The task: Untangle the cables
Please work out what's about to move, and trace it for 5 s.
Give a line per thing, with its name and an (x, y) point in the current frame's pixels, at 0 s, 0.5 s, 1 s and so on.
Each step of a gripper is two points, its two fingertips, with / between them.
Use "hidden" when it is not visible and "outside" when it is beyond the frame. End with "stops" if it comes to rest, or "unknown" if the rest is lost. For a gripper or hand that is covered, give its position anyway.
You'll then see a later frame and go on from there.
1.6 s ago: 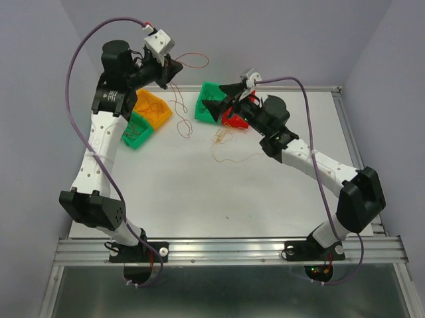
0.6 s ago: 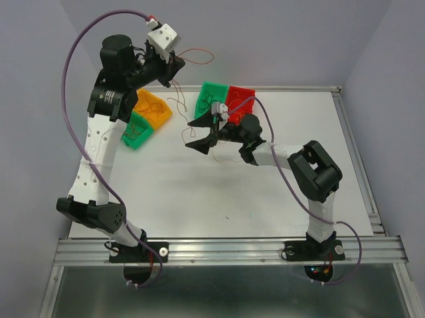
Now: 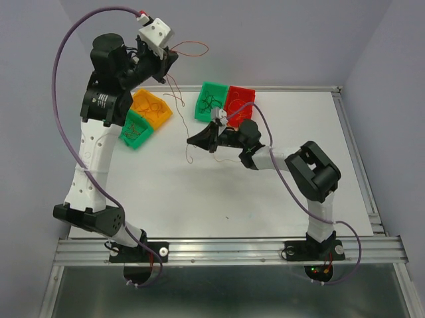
red cable: (182, 94) (193, 115) (202, 130) (207, 130) (211, 133) (211, 134) (206, 134) (201, 132) (188, 123) (164, 106) (154, 98)
green bin with brown cables: (134, 129) (127, 125) (122, 123) (122, 123) (122, 123) (122, 123) (122, 123) (122, 123) (127, 125) (134, 129) (134, 129)
robot's left gripper: (178, 54)/(178, 54) (187, 85)/(187, 85) (202, 120)/(202, 120) (206, 125)/(206, 125) (208, 124)/(208, 124) (209, 123)/(211, 127) (211, 124)/(211, 124) (205, 121)/(205, 121) (188, 114)/(188, 114) (159, 102)/(159, 102) (144, 82)/(144, 82)
robot's right gripper: (186, 141)/(186, 141) (198, 133)/(198, 133) (200, 119)/(200, 119) (202, 116)/(202, 116) (201, 114)/(201, 114) (201, 115)/(201, 115) (199, 116)/(199, 116) (202, 118)/(202, 118) (200, 126)/(209, 115) (205, 127)/(217, 116) (212, 129)/(224, 117)

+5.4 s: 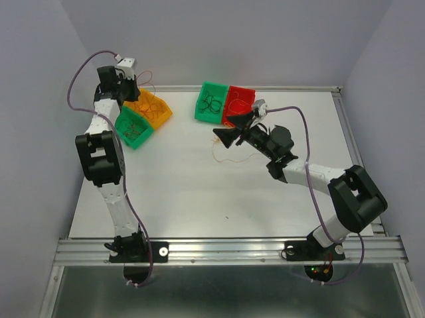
red cable: (147, 93) (150, 99) (157, 111) (159, 115) (156, 116) (152, 116) (151, 118) (150, 119) (150, 120) hidden hidden
yellow bin: (151, 109) (151, 110) (152, 111) (155, 119) (154, 121) (151, 122) stops
green bin with brown cables: (134, 129) (132, 128) (127, 125) (127, 129) (126, 131) (123, 132) (122, 133) (123, 134) (122, 134) stops
robot's left gripper: (140, 92)/(140, 92) (143, 104)/(143, 104) (150, 115)/(150, 115) (158, 125)/(158, 125) (153, 119)/(153, 119) (144, 121)/(145, 121) (139, 112)/(143, 111) (133, 104)/(145, 104) (148, 105)/(167, 110) (156, 102)/(176, 110) (164, 106)/(183, 116)
robot's right gripper: (214, 128)/(226, 117) (214, 129)/(225, 118) (214, 130)/(226, 119) (213, 131)/(225, 120) (214, 132)/(225, 122) (214, 134)/(226, 124) (215, 134)/(227, 123) (216, 133)/(227, 123) (218, 134)/(235, 129) (218, 129)/(234, 129) (229, 135)/(229, 135)

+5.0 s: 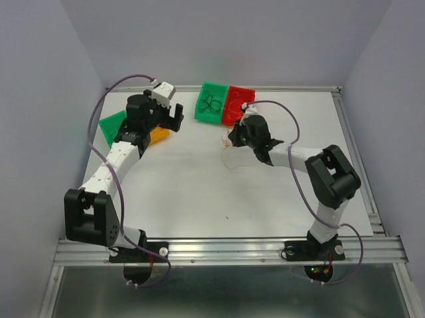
yellow cable: (232, 144) (234, 128) (234, 114) (232, 95) (232, 52) (242, 36) (246, 58) (240, 99) (240, 104) (237, 104) (235, 107)
robot's left gripper: (164, 106)/(183, 116) (170, 109)/(188, 120) (186, 112)/(202, 125) (191, 109)/(208, 123) (188, 112)/(205, 126) (187, 113)/(204, 126) (187, 113)/(204, 127) (188, 114)/(204, 128) (191, 116)/(207, 129) (201, 115)/(215, 127) (203, 117)/(217, 128)
robot's right gripper: (229, 135)/(229, 135) (234, 112)/(234, 112) (234, 93)/(234, 93) (230, 77)/(230, 77) (233, 44)/(233, 44) (243, 32)/(243, 32) (248, 50)/(248, 50) (247, 88)/(247, 88) (249, 94)/(249, 94) (245, 92)/(245, 92) (233, 98)/(233, 98)

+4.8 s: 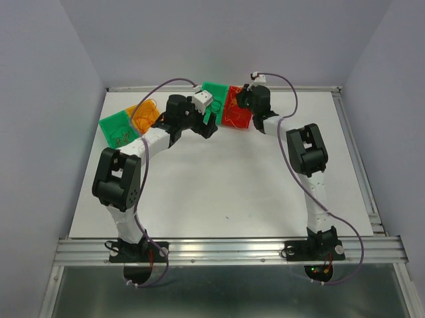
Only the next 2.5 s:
robot's left gripper: (203, 117)/(217, 128) (203, 117)/(217, 128) (202, 118)/(216, 130) (197, 118)/(212, 130) (167, 102)/(188, 115) (128, 139)/(154, 141)
robot's right gripper: (236, 95)/(236, 95) (232, 103)/(233, 103) (232, 97)/(239, 97) (232, 85)/(252, 84) (248, 116)/(269, 113) (271, 153)/(290, 152)

